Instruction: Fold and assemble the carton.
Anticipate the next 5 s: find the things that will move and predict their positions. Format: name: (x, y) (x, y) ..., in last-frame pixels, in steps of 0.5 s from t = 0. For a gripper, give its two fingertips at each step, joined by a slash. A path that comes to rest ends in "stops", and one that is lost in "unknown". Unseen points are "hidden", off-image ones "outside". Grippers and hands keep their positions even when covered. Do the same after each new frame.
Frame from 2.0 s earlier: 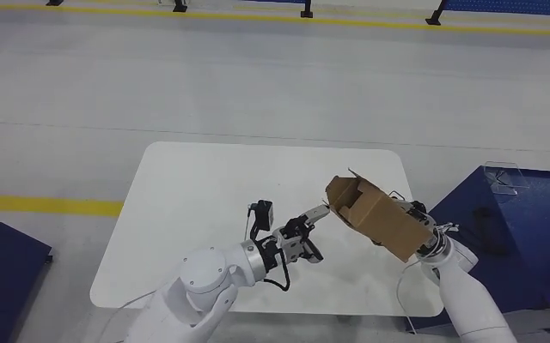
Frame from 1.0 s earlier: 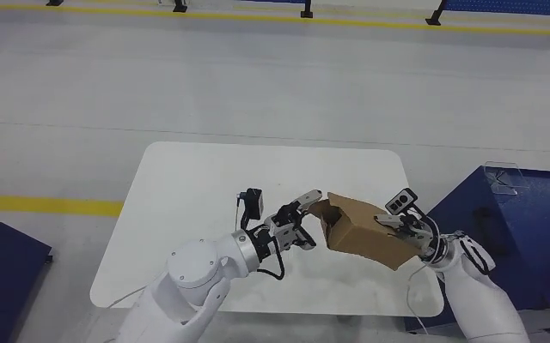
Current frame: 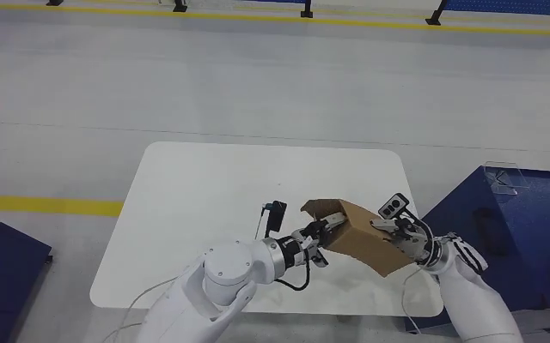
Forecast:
brown cardboard carton: (357, 232) (348, 222) (347, 222) (345, 222) (342, 221) (338, 231) (333, 245) (331, 251) (332, 262) (333, 269) (333, 273)
robot's left gripper: (325, 253)/(344, 212) (294, 218)/(288, 172) (288, 220)/(290, 177) (288, 220)/(290, 177) (288, 220)/(290, 178) (264, 236)/(269, 210) (275, 252)/(286, 231) (263, 243)/(263, 218) (275, 268)/(290, 249) (282, 281)/(305, 265) (284, 285)/(311, 271)
robot's right gripper: (369, 222)/(369, 222) (360, 203)/(359, 204) (353, 203)/(353, 203) (353, 203)/(353, 203) (353, 203)/(352, 203) (345, 209)/(345, 210) (339, 224)/(339, 225) (339, 227)/(339, 228) (336, 238)/(336, 238) (335, 245)/(335, 246) (335, 254)/(335, 254)

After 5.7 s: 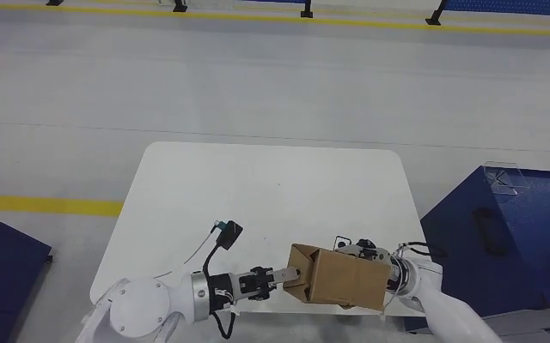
brown cardboard carton: (333, 277) (332, 280) (331, 260) (331, 240) (333, 234) (338, 250) (341, 262) (339, 270) (337, 277) (333, 266) (328, 254)
robot's left gripper: (271, 283)/(298, 271) (281, 286)/(312, 276) (280, 282)/(308, 271) (280, 282)/(308, 271) (275, 270)/(301, 260) (254, 269)/(283, 255) (268, 270)/(299, 261) (278, 282)/(314, 274) (283, 283)/(322, 273) (259, 266)/(284, 254) (259, 266)/(285, 254)
robot's right gripper: (335, 250)/(335, 250) (329, 254)/(328, 254) (327, 245)/(327, 246) (333, 221)/(332, 221) (344, 210)/(344, 211) (346, 229)/(346, 230) (339, 239)/(339, 240) (334, 246)/(334, 247) (331, 255)/(331, 255) (333, 252)/(333, 252) (320, 223)/(320, 223)

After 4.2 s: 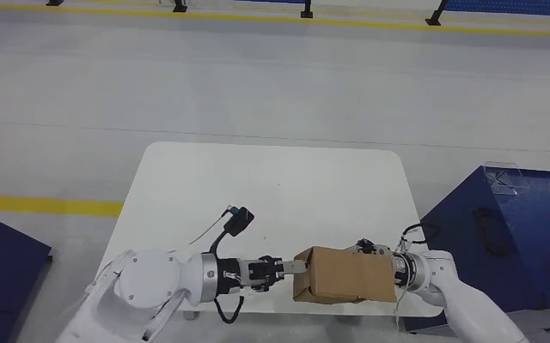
brown cardboard carton: (338, 275) (329, 260) (328, 252) (311, 251) (306, 250) stops
robot's left gripper: (272, 276)/(307, 264) (259, 266)/(285, 254) (259, 266)/(285, 254) (259, 266)/(285, 254) (259, 266)/(285, 254) (259, 266)/(285, 254) (257, 274)/(283, 246) (249, 269)/(293, 249) (257, 266)/(300, 248) (259, 266)/(302, 247) (262, 266)/(304, 247)
robot's right gripper: (334, 251)/(334, 252) (325, 245)/(325, 246) (334, 235)/(334, 235) (331, 252)/(327, 253) (329, 217)/(303, 234) (357, 177)/(330, 222) (360, 176)/(331, 221) (365, 196)/(356, 236) (355, 207)/(367, 243) (343, 226)/(373, 246) (320, 246)/(358, 256)

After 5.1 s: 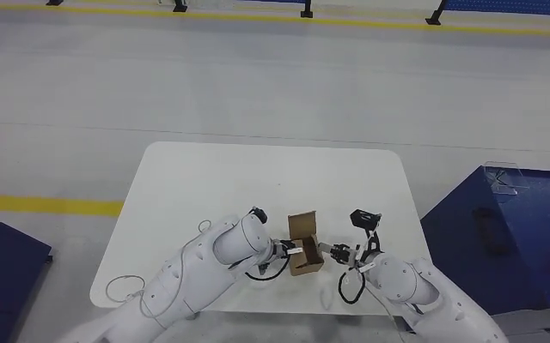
brown cardboard carton: (305, 250) (305, 250) (304, 250) (304, 250) (305, 251) (306, 258) (309, 262) stops
robot's left gripper: (261, 266)/(303, 246) (261, 268)/(302, 247) (247, 245)/(286, 217) (246, 234)/(284, 209) (263, 239)/(302, 215) (261, 256)/(302, 233) (266, 268)/(309, 248) (264, 269)/(307, 249) (267, 272)/(310, 253) stops
robot's right gripper: (317, 245)/(355, 255) (308, 248)/(349, 255) (314, 241)/(350, 250) (325, 279)/(361, 272) (321, 279)/(361, 272) (323, 267)/(364, 264) (324, 254)/(365, 256) (331, 245)/(369, 252) (325, 258)/(361, 259) (330, 250)/(365, 255) (326, 252)/(363, 256)

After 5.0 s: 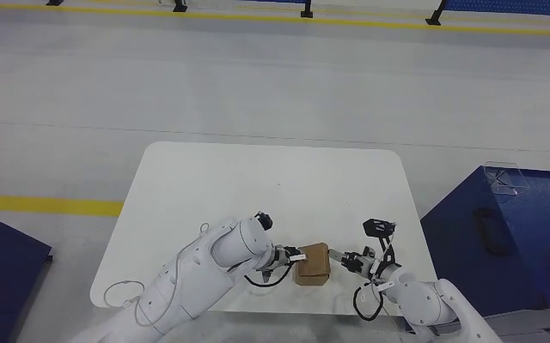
robot's left gripper: (266, 274)/(309, 255) (268, 275)/(311, 256) (268, 276)/(312, 257) (268, 275)/(312, 255) (287, 251)/(329, 234) (291, 248)/(333, 238) (271, 226)/(317, 241) (287, 250)/(306, 302) (284, 244)/(301, 292) (291, 241)/(308, 288) (299, 251)/(310, 285)
robot's right gripper: (327, 252)/(363, 256) (322, 254)/(359, 257) (324, 251)/(361, 255) (320, 256)/(358, 259) (319, 253)/(358, 257) (321, 245)/(357, 253) (331, 233)/(360, 256) (333, 238)/(355, 273) (321, 251)/(352, 281) stops

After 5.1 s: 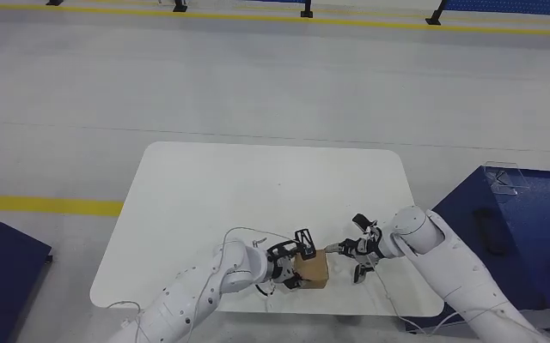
brown cardboard carton: (310, 268) (339, 269) (338, 265) (325, 261) (310, 261) (308, 260) (309, 253) (300, 240) (286, 224) stops
robot's left gripper: (299, 252)/(311, 285) (308, 255)/(309, 256) (305, 253)/(321, 285) (298, 245)/(318, 292) (292, 241)/(314, 286) (292, 242)/(313, 285) (295, 247)/(312, 278) (284, 247)/(303, 246) (253, 209)/(288, 206) (280, 205)/(296, 213) (289, 214)/(290, 214)
robot's right gripper: (323, 248)/(355, 279) (341, 235)/(366, 272) (343, 231)/(363, 269) (321, 218)/(341, 253) (302, 216)/(323, 249) (297, 216)/(320, 248) (305, 211)/(325, 245) (332, 204)/(345, 242) (334, 213)/(347, 250) (330, 222)/(346, 257) (330, 222)/(346, 257)

